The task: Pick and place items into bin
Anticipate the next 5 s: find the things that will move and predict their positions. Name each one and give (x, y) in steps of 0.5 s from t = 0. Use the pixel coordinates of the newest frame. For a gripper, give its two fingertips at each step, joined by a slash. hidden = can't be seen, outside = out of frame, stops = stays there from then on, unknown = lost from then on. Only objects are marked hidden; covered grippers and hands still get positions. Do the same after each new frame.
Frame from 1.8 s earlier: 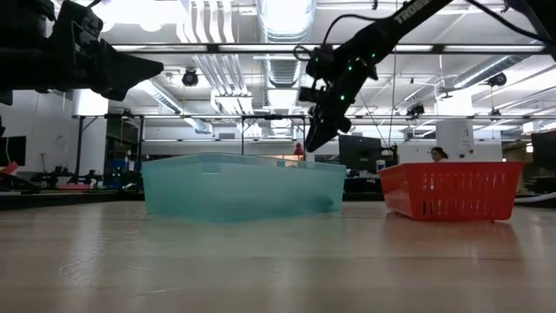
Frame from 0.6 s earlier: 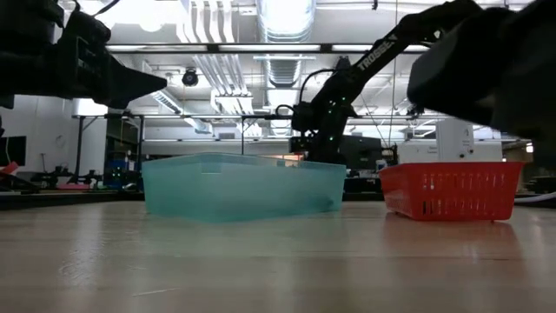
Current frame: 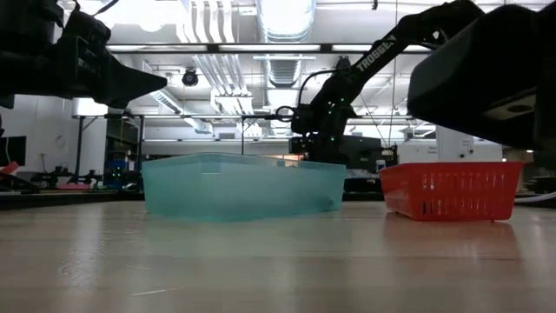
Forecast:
small white and green box: hidden hidden (329, 200) (329, 200) (330, 193) (333, 184) (335, 185) (360, 199) stops
robot's right gripper: (313, 199)/(308, 200) (332, 202)/(329, 203) (338, 208)/(336, 208) (339, 210)/(338, 210) (338, 200)/(338, 200) (332, 179)/(332, 179) (335, 181)/(335, 181) (361, 196)/(361, 196) (362, 197)/(362, 197) (334, 185)/(332, 186) (331, 183)/(330, 183)

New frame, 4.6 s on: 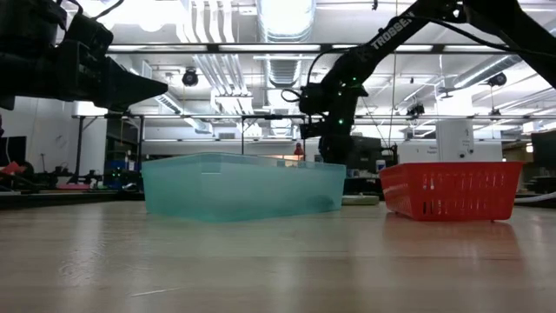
small white and green box: (360, 200) (360, 200) (360, 200) (361, 200) (361, 199) (355, 188) (321, 149) (285, 129) (263, 116) (260, 114) (257, 112)
robot's left gripper: (168, 88)/(168, 88) (168, 89)/(168, 89) (168, 89)/(168, 89) (168, 89)/(168, 89) (168, 89)/(168, 89) (168, 87)/(168, 87) (169, 83)/(169, 83) (190, 74)/(191, 67) (220, 87)/(231, 75) (220, 101)/(234, 90) (224, 110)/(237, 98)
robot's right gripper: (326, 183)/(325, 182) (331, 184)/(330, 184) (340, 191)/(338, 191) (342, 203)/(340, 203) (344, 206)/(344, 206) (339, 188)/(339, 188) (316, 145)/(316, 145) (268, 113)/(268, 113) (257, 103)/(257, 103) (256, 101)/(256, 101) (254, 98)/(254, 98)

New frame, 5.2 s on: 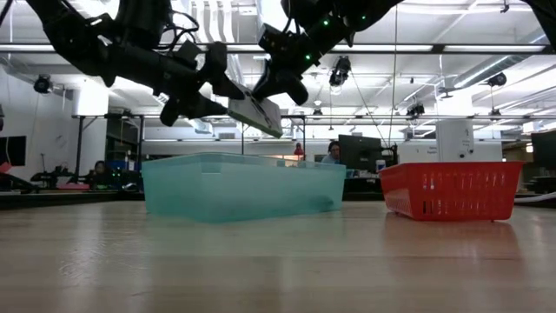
small white and green box: (255, 111) (257, 113) (257, 113) (252, 110) (236, 108) (212, 133) (188, 159) hidden hidden hidden hidden
robot's left gripper: (229, 110)/(243, 98) (237, 109)/(251, 98) (243, 109)/(249, 103) (246, 106)/(248, 105) (222, 95)/(223, 95) (190, 119)/(189, 121) (185, 144)/(183, 146) (185, 158)/(183, 160) (189, 149)/(180, 160) (183, 123)/(180, 139) (215, 112)/(215, 110)
robot's right gripper: (252, 96)/(252, 96) (253, 98)/(253, 97) (253, 97)/(253, 97) (258, 98)/(258, 98) (275, 81)/(277, 75) (292, 92)/(293, 88) (291, 93)/(292, 89) stops

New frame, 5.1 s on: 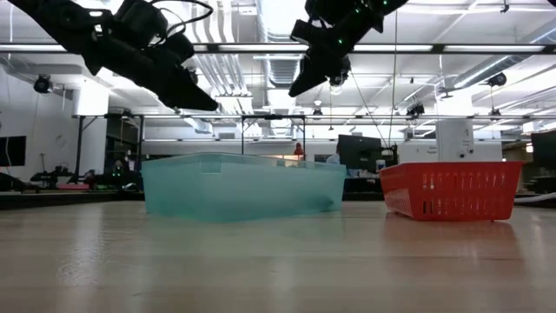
robot's left gripper: (218, 108)/(218, 106) (208, 96)/(208, 96) (179, 85)/(179, 85) (160, 91)/(160, 91) (137, 79)/(137, 79) (138, 77)/(138, 77) (137, 82)/(137, 82) (138, 85)/(138, 85) (137, 99)/(137, 99) (137, 93)/(137, 93) (137, 93)/(137, 93)
robot's right gripper: (290, 95)/(289, 95) (298, 104)/(298, 105) (311, 101)/(311, 101) (311, 108)/(311, 108) (316, 99)/(315, 100) (365, 89)/(363, 91) (417, 59)/(413, 63) (445, 45)/(441, 48) (452, 58)/(449, 61) (450, 59)/(448, 60) (437, 65)/(436, 66)

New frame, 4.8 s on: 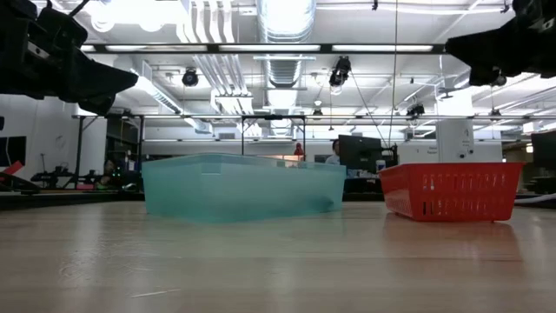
robot's left gripper: (137, 93)/(137, 93) (136, 90)/(136, 90) (134, 91)/(134, 91) (136, 85)/(136, 85) (128, 80)/(128, 80) (129, 88)/(129, 88) stops
robot's right gripper: (446, 44)/(444, 46) (438, 75)/(437, 77) (436, 80)/(435, 81) stops

